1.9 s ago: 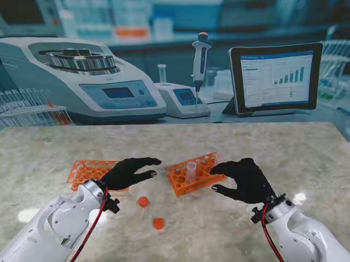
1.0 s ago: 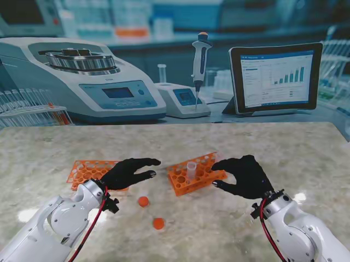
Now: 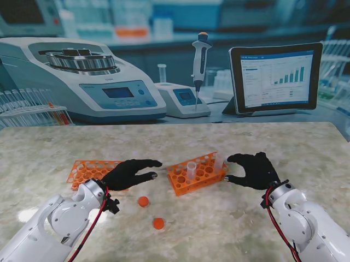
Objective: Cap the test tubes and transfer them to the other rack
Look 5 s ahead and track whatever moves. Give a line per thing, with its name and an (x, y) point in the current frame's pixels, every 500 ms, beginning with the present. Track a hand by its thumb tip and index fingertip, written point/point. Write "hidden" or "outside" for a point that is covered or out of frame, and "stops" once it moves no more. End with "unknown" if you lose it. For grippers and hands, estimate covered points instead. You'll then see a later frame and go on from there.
right: (225, 178)/(227, 160) (219, 176)/(223, 157) (216, 175)/(221, 155) (211, 174)/(214, 154) (210, 171)/(212, 154) (208, 169)/(211, 154) (208, 166)/(211, 154) (209, 161)/(209, 151) (205, 163)/(207, 153) (202, 165)/(204, 156) (200, 166)/(203, 158)

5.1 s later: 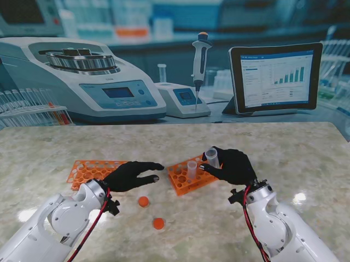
clear plastic test tube: (213, 159) (211, 161) (209, 162) (207, 168) (205, 171) (204, 173) (205, 177) (208, 178) stops
left: (159, 178)/(164, 168) (159, 179)/(164, 168) (159, 179)/(164, 168) (159, 179)/(164, 169) (159, 180)/(164, 170) (159, 184)/(164, 173) (157, 194)/(162, 182) (151, 207)/(157, 192) (144, 216)/(151, 200) (143, 218)/(150, 204) (142, 216)/(150, 203)
right: (200, 166)/(203, 158) (197, 169)/(200, 161) (196, 169)/(199, 163) (195, 179)/(200, 165) (195, 181)/(200, 166) (195, 181)/(200, 168) (196, 185)/(201, 172) (199, 186)/(203, 172) stops

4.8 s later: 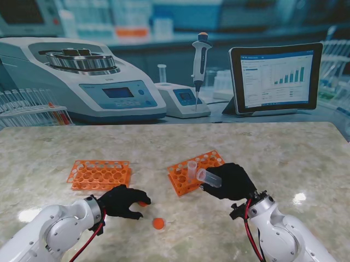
left: (142, 217)/(150, 203) (143, 215)/(150, 202) (141, 216)/(150, 204) (140, 214)/(149, 205) (139, 211)/(148, 205) (138, 208)/(148, 205) (138, 208)/(147, 206) (138, 207)/(145, 207) (138, 207)/(144, 207) (139, 207)/(145, 208) (141, 205)/(146, 207)

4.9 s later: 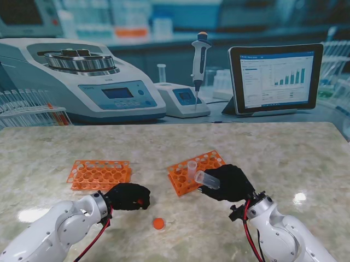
orange screw cap: (141, 202) (145, 196) (149, 191) (153, 185) (158, 179) (163, 173) (171, 167) (180, 163) (186, 163) (190, 166) (192, 167)
left: (140, 206)/(145, 208) (144, 201)/(149, 202) (147, 195)/(153, 196) (152, 190)/(158, 190) (156, 184)/(162, 184) (162, 178)/(168, 178) (169, 173)/(175, 172) (177, 169)/(183, 168) (183, 170)/(189, 169) (188, 173)/(193, 173) (191, 175)/(196, 175)

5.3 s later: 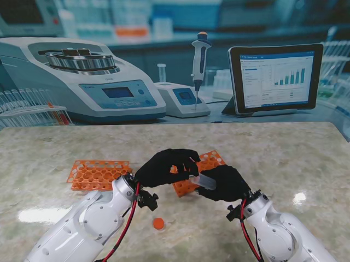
orange screw cap: (193, 167) (190, 168) (190, 170) (191, 175) (190, 176) (186, 175) (184, 184) (186, 189) (189, 189) (192, 189) (189, 184)
left: (192, 175)/(197, 175) (189, 177)/(195, 176) (188, 180)/(193, 179) (187, 183)/(192, 183) (185, 186)/(191, 185) (182, 184)/(188, 183) (180, 192)/(185, 192) (182, 198)/(187, 198) (184, 197)/(189, 198) (186, 197)/(192, 198) (184, 192)/(189, 193)

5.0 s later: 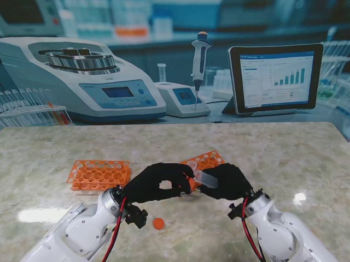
orange screw cap: (189, 184) (193, 177) (195, 178) (196, 177) (196, 177) (196, 177) (196, 177) (197, 177) (198, 176) (199, 175) (200, 174)
left: (184, 192)/(189, 193) (188, 186)/(193, 186) (190, 187)/(195, 186) (192, 186)/(197, 185) (192, 186)/(197, 185) (192, 185)/(199, 182) (193, 185)/(200, 181) (194, 184)/(200, 180) (195, 182)/(202, 179) (196, 181)/(206, 177) (197, 179)/(208, 173)

